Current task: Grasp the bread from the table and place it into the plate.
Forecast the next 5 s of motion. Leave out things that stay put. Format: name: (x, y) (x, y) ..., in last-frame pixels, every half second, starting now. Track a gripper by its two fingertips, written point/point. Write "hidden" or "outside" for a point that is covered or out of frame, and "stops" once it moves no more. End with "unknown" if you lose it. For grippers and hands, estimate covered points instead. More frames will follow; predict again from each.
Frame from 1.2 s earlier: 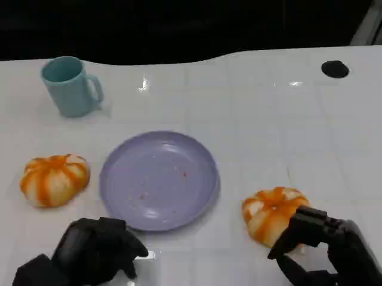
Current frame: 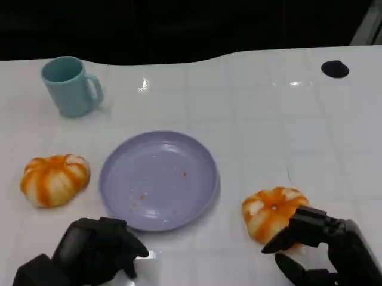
orange striped bread roll: (277, 219) (277, 219) (277, 219) (277, 219) (277, 219) (274, 217) (247, 199) (220, 182) (193, 164) (170, 168) (156, 182)
left gripper: (134, 278)/(147, 254) (135, 278)/(148, 255) (137, 278)/(150, 256) (138, 278)/(152, 255) (140, 278)/(154, 256) (143, 281)/(156, 257) stops
right gripper: (275, 255)/(262, 251) (276, 255)/(255, 221) (286, 263)/(255, 191) (295, 256)/(257, 187) (291, 257)/(253, 196) (277, 244)/(252, 204) (250, 226)/(229, 188) (223, 209)/(206, 172) (196, 192)/(182, 156) (177, 194)/(158, 155) (175, 201)/(150, 149)

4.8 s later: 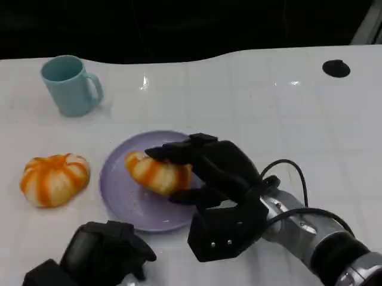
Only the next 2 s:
orange striped bread roll: (159, 172) (152, 197) stops
right gripper: (169, 198)/(145, 151) (183, 206)/(158, 145) (213, 217)/(194, 162) (258, 227)/(244, 217) (284, 248)/(274, 247)

